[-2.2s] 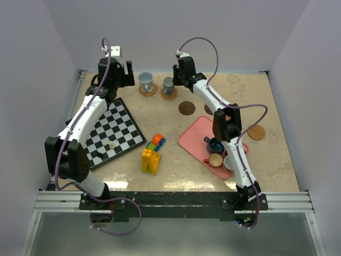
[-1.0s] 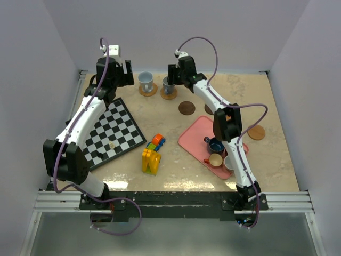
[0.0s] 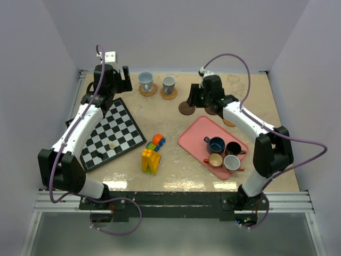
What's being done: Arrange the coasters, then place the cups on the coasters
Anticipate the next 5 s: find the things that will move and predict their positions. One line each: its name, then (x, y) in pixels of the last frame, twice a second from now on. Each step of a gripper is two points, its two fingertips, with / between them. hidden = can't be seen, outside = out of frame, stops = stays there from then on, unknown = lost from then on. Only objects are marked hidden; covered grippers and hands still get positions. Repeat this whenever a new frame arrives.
pink tray: (213, 147) (213, 147) (213, 147) (210, 150) (207, 154) (205, 156) stops
dark blue cup: (215, 145) (215, 145) (215, 146) (213, 149) (211, 153) (209, 155) stops
small orange cup with cream inside: (215, 161) (215, 161) (215, 161) (215, 164) (215, 167) stops
robot's left gripper: (112, 82)/(129, 81) (114, 88)/(130, 86) (115, 92)/(132, 90) (115, 92)/(132, 90) (115, 92)/(132, 90) (115, 92)/(132, 91) (114, 92)/(131, 90) (113, 89)/(130, 87) stops
robot's right gripper: (187, 102)/(194, 102) (194, 137)/(195, 137) (194, 151)/(195, 151) (191, 156)/(191, 156) (182, 162)/(182, 162) (174, 166)/(175, 166) (165, 143)/(177, 138) (204, 100)/(208, 100) (212, 101)/(214, 101) (212, 108)/(214, 108) (209, 115)/(211, 115)

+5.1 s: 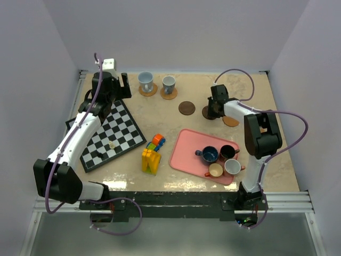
robot's right gripper: (209, 116)/(211, 116) (209, 118)/(211, 118) (209, 118)/(211, 118) (207, 108)/(210, 108) (218, 104)/(225, 106) (225, 109)/(239, 112) (226, 113)/(238, 117) (227, 112)/(240, 115) (226, 119)/(239, 124) (228, 121)/(241, 126) (228, 116)/(240, 122)

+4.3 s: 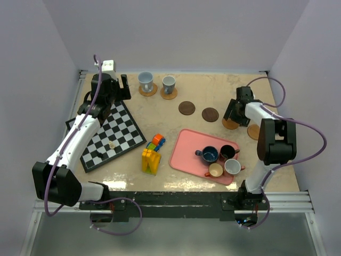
robot's right gripper: (227, 120)/(240, 125) (228, 118)/(240, 123) (229, 114)/(240, 120) (230, 111)/(244, 116) (218, 100)/(232, 100) (211, 110)/(223, 109) (212, 111)/(220, 111) (211, 109)/(217, 109) (210, 108)/(216, 108) stops

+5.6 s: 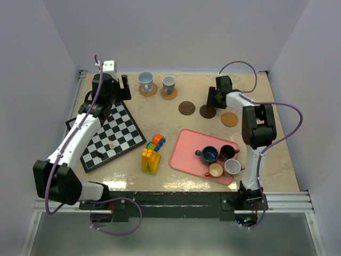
robot's right gripper: (208, 105)/(217, 107) (220, 95)/(235, 98) (232, 115)/(246, 119) (232, 117)/(240, 120) (234, 121)/(238, 122) (234, 122)/(238, 123) (231, 124)/(236, 125) (229, 113)/(239, 114) (225, 115)/(234, 116) (225, 119)/(234, 120) (225, 115)/(239, 117)

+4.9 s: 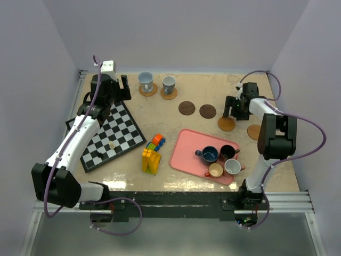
light brown coaster: (256, 132) (256, 132) (256, 132) (256, 132) (254, 131) (250, 129) (246, 129) stops
robot's left gripper: (111, 91)/(129, 89) (112, 92)/(129, 91) (112, 92)/(129, 91) (112, 92)/(129, 91) (112, 92)/(129, 91) (112, 92)/(129, 91) (112, 92)/(129, 91) (112, 92)/(129, 91) (112, 93)/(130, 91) (120, 91)/(136, 91) (173, 114)/(186, 122)
robot's right gripper: (224, 117)/(237, 119) (258, 118)/(271, 125) (263, 131)/(271, 137) (262, 134)/(266, 137) (260, 133)/(262, 135) (255, 130)/(257, 132) (256, 115)/(263, 119) (246, 115)/(251, 118) (245, 111)/(251, 115) (245, 102)/(255, 106) (241, 102)/(253, 105)

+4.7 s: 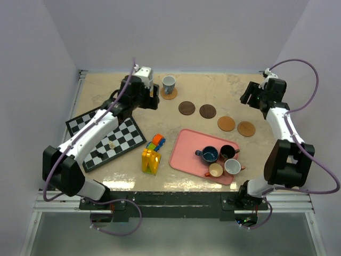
dark blue cup: (209, 155) (209, 155) (209, 155) (206, 154) (195, 135) (186, 116) (181, 110) (180, 111) (179, 112) (178, 112) (177, 107)
robot's left gripper: (143, 97)/(159, 100) (194, 134)/(204, 145) (202, 138)/(211, 149) (203, 144)/(206, 149) (194, 137)/(194, 137) (173, 111)/(174, 111) (171, 109)/(171, 109) (173, 111)/(173, 111) (171, 111)/(172, 110) (170, 113)/(173, 111) (171, 115)/(181, 109)
robot's right gripper: (241, 99)/(253, 102) (241, 102)/(252, 105) (236, 106)/(247, 109) (236, 106)/(248, 109) (237, 106)/(249, 109) (218, 106)/(229, 109) (186, 101)/(197, 103) (184, 106)/(190, 106) (182, 105)/(187, 105) (181, 107)/(185, 107) (180, 105)/(182, 105)

